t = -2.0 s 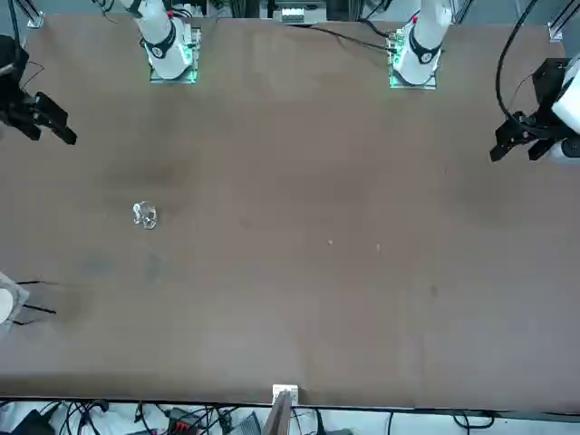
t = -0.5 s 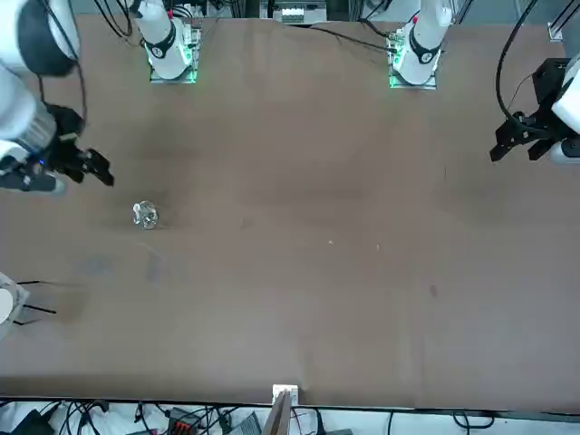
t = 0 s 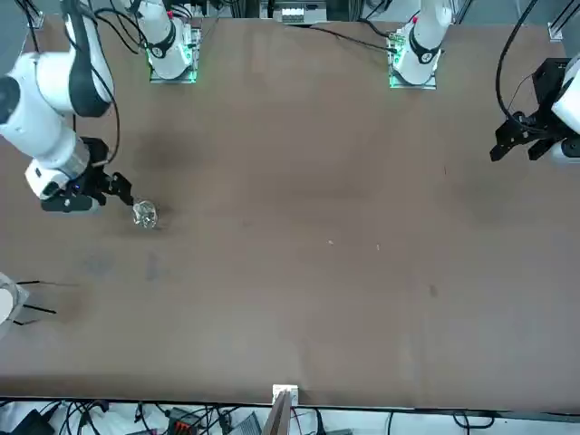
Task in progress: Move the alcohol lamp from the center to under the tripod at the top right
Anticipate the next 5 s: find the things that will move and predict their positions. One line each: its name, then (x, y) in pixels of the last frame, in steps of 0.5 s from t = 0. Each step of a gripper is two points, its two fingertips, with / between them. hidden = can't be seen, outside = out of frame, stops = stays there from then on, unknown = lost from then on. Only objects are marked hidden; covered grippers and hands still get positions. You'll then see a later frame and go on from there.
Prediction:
clear glass alcohol lamp: (145, 215) (145, 215) (145, 215) (145, 215) (145, 215) (145, 215) (145, 215) (145, 215) (120, 222) (87, 233) (59, 244)
left gripper: (131, 204)/(103, 203) (141, 211)/(116, 210) (147, 213)/(123, 213) (148, 213)/(126, 213) (149, 213)/(128, 213) (149, 213)/(130, 213) (149, 213)/(133, 213) (147, 214)/(135, 214) (122, 221)/(111, 220) (90, 230)/(80, 228) (62, 242)/(53, 240)

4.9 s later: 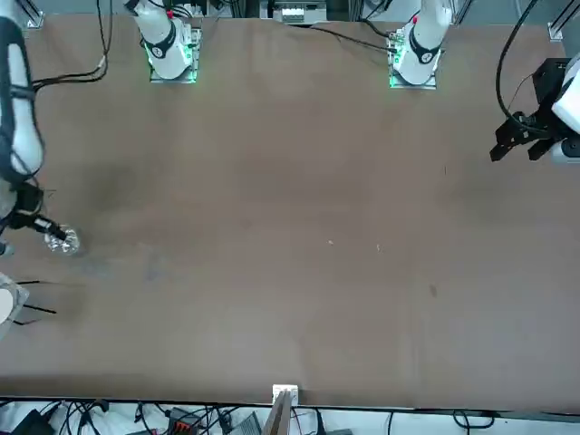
clear glass alcohol lamp: (62, 240) (53, 254) (53, 263) (56, 269) stops
left gripper: (65, 237)/(56, 235) (54, 253)/(47, 253) (55, 264)/(48, 264) (58, 269)/(50, 269) (58, 269)/(50, 269) (55, 268)/(47, 269) (63, 249)/(52, 251) (74, 239)/(61, 243) (82, 247)/(68, 254) (80, 251)/(65, 257) (78, 256)/(62, 261)

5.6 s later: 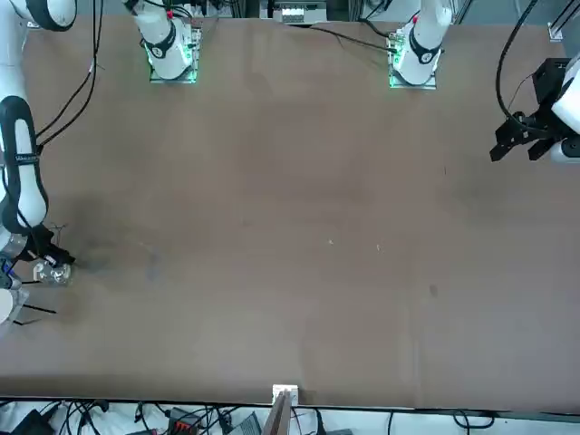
clear glass alcohol lamp: (53, 272) (44, 282) (39, 292) (32, 301) stops
left gripper: (74, 261)/(58, 266) (68, 275)/(54, 276) (62, 284)/(49, 285) (53, 294)/(42, 295) (51, 298)/(40, 298) (56, 276)/(43, 277) (61, 253)/(46, 255) (71, 234)/(57, 234) (77, 207)/(53, 202) (81, 171)/(45, 166) (88, 154)/(52, 150)

